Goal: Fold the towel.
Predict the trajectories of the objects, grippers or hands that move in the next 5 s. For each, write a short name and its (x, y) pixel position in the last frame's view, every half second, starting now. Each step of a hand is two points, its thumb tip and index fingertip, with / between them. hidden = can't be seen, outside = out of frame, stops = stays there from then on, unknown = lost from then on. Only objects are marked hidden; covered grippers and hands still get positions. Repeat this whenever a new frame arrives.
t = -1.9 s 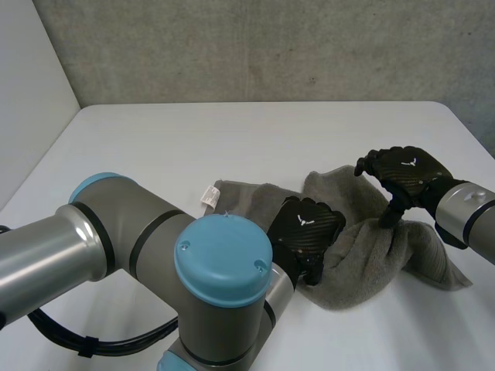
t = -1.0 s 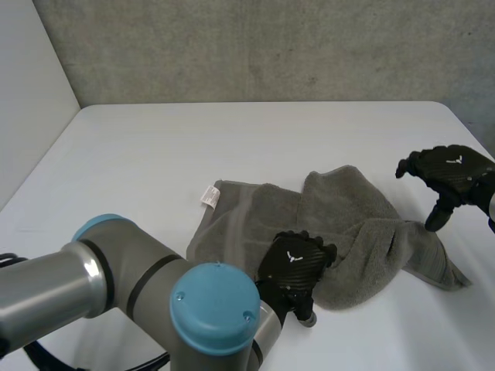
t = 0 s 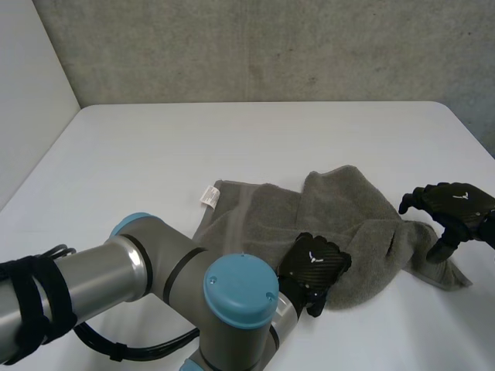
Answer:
grey towel: (323, 238) (327, 235) (310, 231) (294, 225) (227, 110) (243, 189) (267, 216) (275, 216) stops
left robot hand: (314, 311)/(346, 268) (306, 280)/(334, 238) (259, 237)/(279, 204) (222, 212)/(237, 185) outside (206, 214)/(227, 184) (176, 233)/(203, 191) (163, 246)/(191, 203) (166, 252)/(190, 217) (166, 262)/(189, 229) (165, 266)/(187, 237)
right robot hand: (432, 258)/(402, 210) (441, 257)/(412, 211) (417, 267)/(390, 222) (388, 255)/(363, 224) (371, 96)/(357, 63) (358, 161)/(342, 141) (388, 188)/(374, 173) (404, 191)/(391, 177) (403, 195)/(388, 181) stops

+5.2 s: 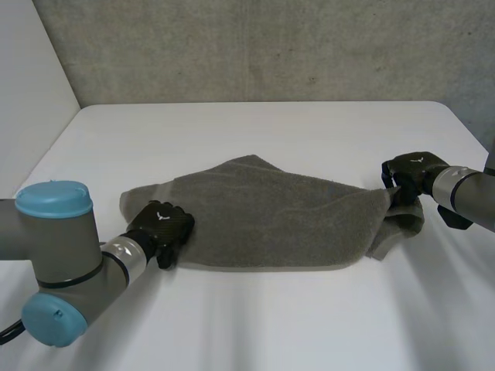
grey towel: (275, 216) (267, 148) (236, 155) (257, 179) (278, 203) (286, 213) (286, 212) (288, 210) (291, 209) (307, 189) (345, 143)
left robot hand: (166, 264)/(186, 238) (131, 112)/(145, 89) (68, 40)/(84, 19) (98, 99)/(113, 76) (129, 159)/(142, 133) (141, 177)/(155, 150) (141, 170)/(154, 144) (141, 162)/(155, 138) (138, 145)/(151, 124) (122, 107)/(133, 85) (129, 101)/(146, 55)
right robot hand: (402, 198)/(387, 184) (402, 110)/(391, 85) (429, 97)/(394, 73) (420, 152)/(384, 119) (411, 208)/(374, 164) (374, 249)/(338, 193) (329, 288)/(296, 236) (342, 256)/(318, 228) (368, 187)/(346, 165) (388, 112)/(367, 91) (377, 81)/(350, 54)

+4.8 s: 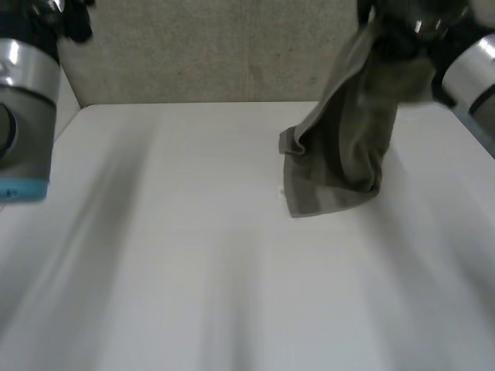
grey towel: (346, 131) (342, 161) (336, 158) (288, 142) (256, 169) (251, 134) (270, 171) (287, 206) stops
left robot hand: (80, 36)/(90, 3) (201, 199)/(230, 134) (263, 213)/(275, 144) (177, 107)/(184, 61) (139, 87)/(149, 60) (127, 58)/(142, 44) (149, 164)/(166, 139) (173, 220)/(194, 188) (175, 224)/(197, 191) (173, 224)/(194, 190) (171, 226)/(191, 191)
right robot hand: (387, 48)/(363, 22) (364, 131)/(330, 102) (360, 114)/(315, 77) (382, 86)/(338, 46) (380, 102)/(344, 69) (370, 81)/(346, 49) (360, 184)/(335, 160) (362, 260)/(328, 219) (373, 285)/(338, 233) (384, 304)/(351, 242) (398, 305)/(368, 243)

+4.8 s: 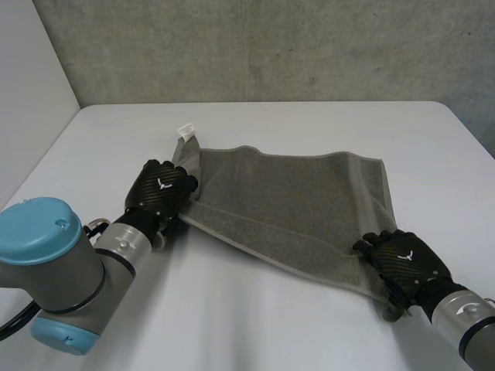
grey towel: (290, 210) (287, 205) (284, 201) (283, 197) (285, 199) (282, 196) (275, 203) (272, 219) (274, 214) stops
left robot hand: (172, 224)/(193, 189) (169, 229)/(189, 194) (166, 234)/(185, 199) (153, 230)/(170, 196) (140, 235)/(158, 199) (118, 210)/(143, 167) (109, 181)/(136, 140) (143, 198)/(162, 173) (152, 184)/(173, 147) (135, 199)/(166, 140) (123, 240)/(154, 179)
right robot hand: (391, 315)/(358, 248) (410, 289)/(383, 235) (429, 262)/(407, 223) (451, 238)/(434, 210) (460, 231)/(444, 206) (470, 190)/(453, 167) (459, 159)/(441, 140) (418, 191)/(400, 171) (418, 184)/(403, 145) (421, 210)/(400, 153) (418, 251)/(394, 209)

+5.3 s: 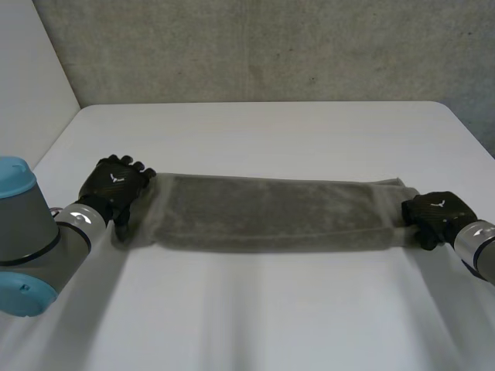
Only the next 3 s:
grey towel: (272, 213) (347, 227) (287, 225) (283, 227) (270, 228) (249, 230) (249, 229)
left robot hand: (121, 236)/(152, 174) (122, 220)/(150, 151) (154, 203)/(184, 129) (209, 223)/(245, 152) (186, 227)/(209, 154) (161, 199)/(173, 117) (203, 230)/(218, 156)
right robot hand: (425, 243)/(407, 220) outside (259, 238)/(235, 207) (358, 251)/(321, 205) (321, 246)/(297, 218) (251, 230)/(226, 194) (288, 245)/(261, 190)

